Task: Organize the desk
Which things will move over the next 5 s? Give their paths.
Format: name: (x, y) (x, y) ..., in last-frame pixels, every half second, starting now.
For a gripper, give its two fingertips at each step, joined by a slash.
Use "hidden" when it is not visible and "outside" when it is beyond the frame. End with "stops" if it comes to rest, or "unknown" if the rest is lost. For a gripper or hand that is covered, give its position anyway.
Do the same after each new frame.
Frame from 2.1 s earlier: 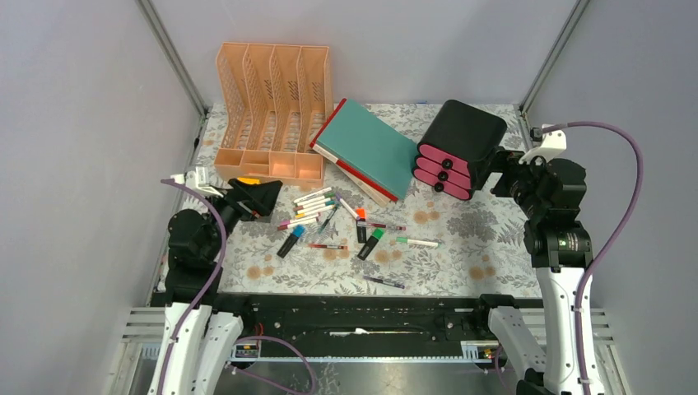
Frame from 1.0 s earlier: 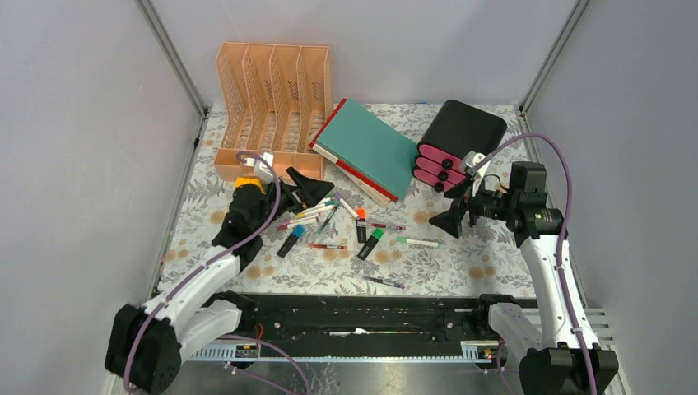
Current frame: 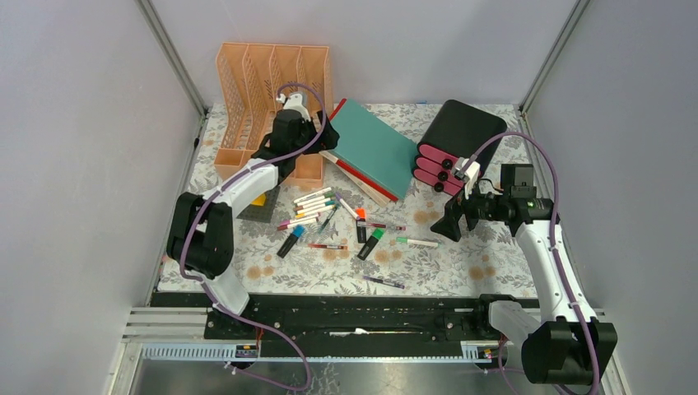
robot's left gripper: (314, 139)/(338, 135) (322, 139)/(334, 137) (323, 142)/(333, 140) (316, 124)/(331, 121) (326, 132)/(332, 131) (331, 140)/(333, 139) (327, 157)/(336, 154) (309, 172)/(330, 164) (325, 186)/(336, 175) (335, 177)/(341, 169) (339, 172)/(342, 168)

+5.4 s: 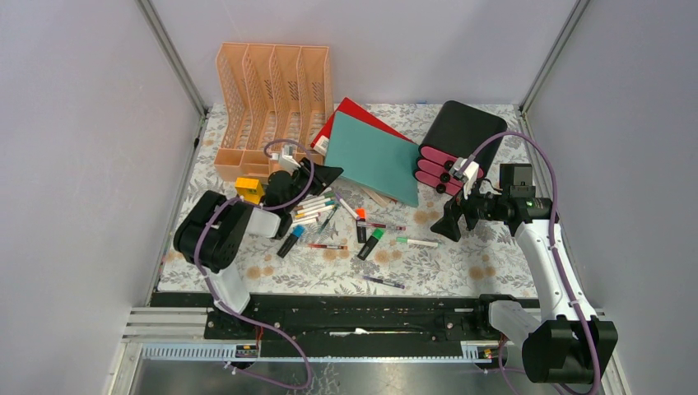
teal folder: (373, 158) (361, 147) (364, 152) (375, 167) (386, 185) (394, 201) stops
robot's left gripper: (339, 170)/(341, 168) (330, 158)/(334, 157) (327, 149)/(332, 150) (333, 166)/(337, 169) (343, 183)/(344, 186) (345, 190)/(344, 193) (344, 188)/(344, 191) (343, 183)/(344, 186) (323, 188)/(331, 198) (353, 215)/(354, 230) (367, 201)/(369, 213)
robot's right gripper: (431, 228)/(445, 206) (430, 228)/(444, 206) (424, 215)/(433, 192) (418, 189)/(428, 170) (412, 168)/(420, 157) (411, 191)/(409, 182) (415, 204)/(410, 191) (414, 205)/(414, 205) (420, 203)/(420, 203) stops

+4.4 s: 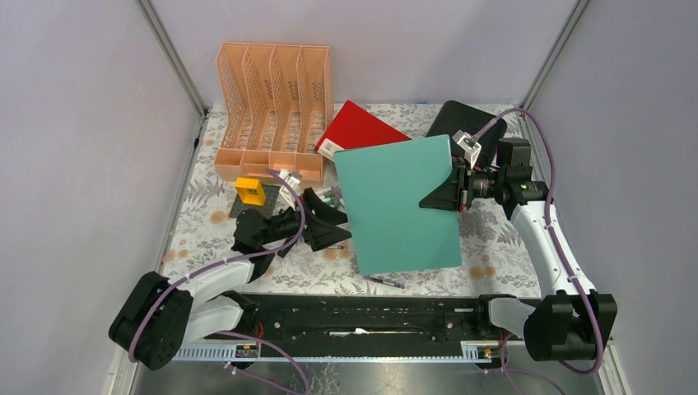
teal folder: (398, 205) (398, 205) (398, 205) (394, 207) (351, 182) (304, 129) (254, 91) (217, 77) (215, 85) (219, 83) (224, 83)
robot's left gripper: (351, 217)/(351, 231) (366, 201)/(369, 214) (371, 206)/(371, 213) (368, 208)/(368, 210) (331, 185)/(333, 186) (297, 130)/(300, 131) (243, 99)/(247, 99) (209, 90)/(213, 89) (207, 95)/(211, 95) (219, 94)/(222, 94) (218, 88)/(221, 88)
robot's right gripper: (419, 202)/(419, 202) (419, 202)/(419, 202) (419, 203)/(419, 203) (420, 210)/(417, 197) (419, 202)/(431, 186) stops

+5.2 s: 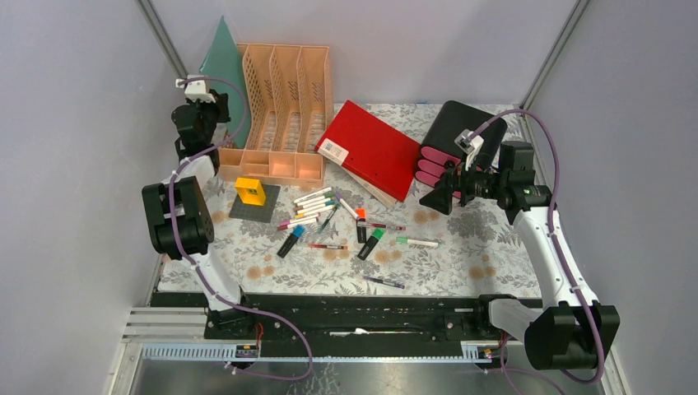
robot's left gripper: (222, 93)/(225, 93) (212, 99)/(234, 97) (194, 105)/(217, 91) (222, 132)/(237, 119) (275, 169)/(283, 156) (314, 192)/(325, 178) (329, 184)/(340, 171) (339, 177)/(347, 166) (343, 171)/(348, 163) (346, 164)/(350, 156) (347, 161)/(350, 154)

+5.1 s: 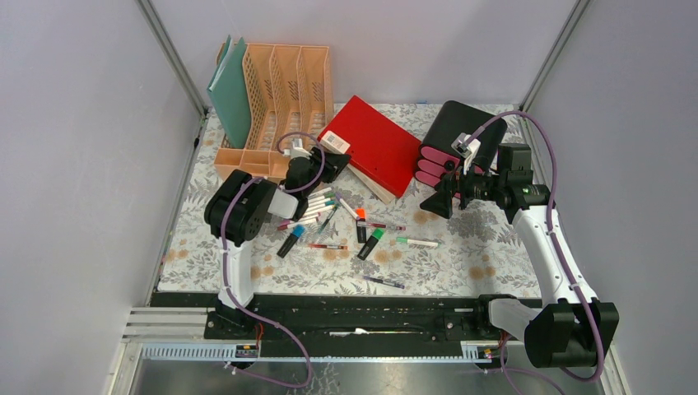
red folder: (373, 145) (372, 144) (364, 157) (356, 164) (356, 165) (356, 167) (358, 165) stops
robot's left gripper: (348, 159)/(350, 155) (348, 156)/(350, 153) (341, 171)/(343, 168) (339, 176)/(340, 172) (338, 179)/(340, 176) (338, 180)/(339, 177) (332, 188)/(338, 170) (337, 176)/(345, 157) (347, 176)/(355, 160) (342, 168)/(348, 156) (341, 171)/(342, 167)
robot's right gripper: (420, 205)/(433, 187) (420, 205)/(433, 187) (403, 214)/(416, 192) (376, 211)/(391, 184) (378, 216)/(391, 188) (386, 203)/(392, 190) (391, 194)/(394, 188) (391, 195)/(394, 188) (391, 195)/(394, 188) (389, 196)/(392, 189) (384, 210)/(392, 189)

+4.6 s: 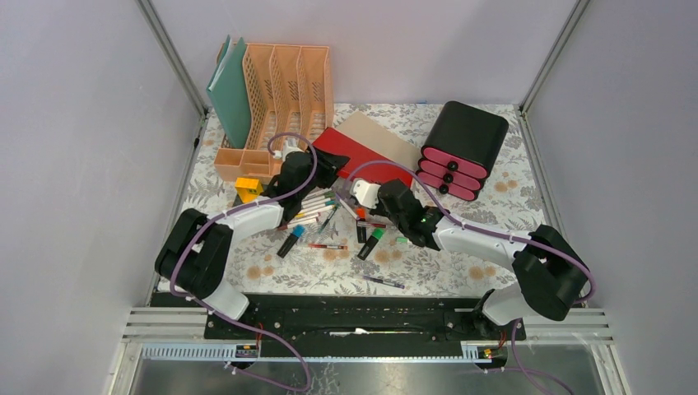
red folder: (361, 165) (358, 160) (347, 148) (327, 130) (306, 102) (276, 78) (243, 69) (236, 70) (221, 63) (225, 65) (234, 73)
robot's left gripper: (343, 166)/(348, 157) (340, 169)/(342, 166) (333, 158)/(336, 157) (309, 146)/(314, 147) (292, 118)/(298, 120) (263, 91)/(270, 92) (228, 78)/(235, 78) (224, 82)/(230, 82) (204, 67)/(210, 67) (212, 73)/(218, 73) (225, 84)/(231, 84)
robot's right gripper: (389, 196)/(392, 189) (383, 215)/(393, 188) (391, 220)/(402, 185) (403, 233)/(412, 200) stops

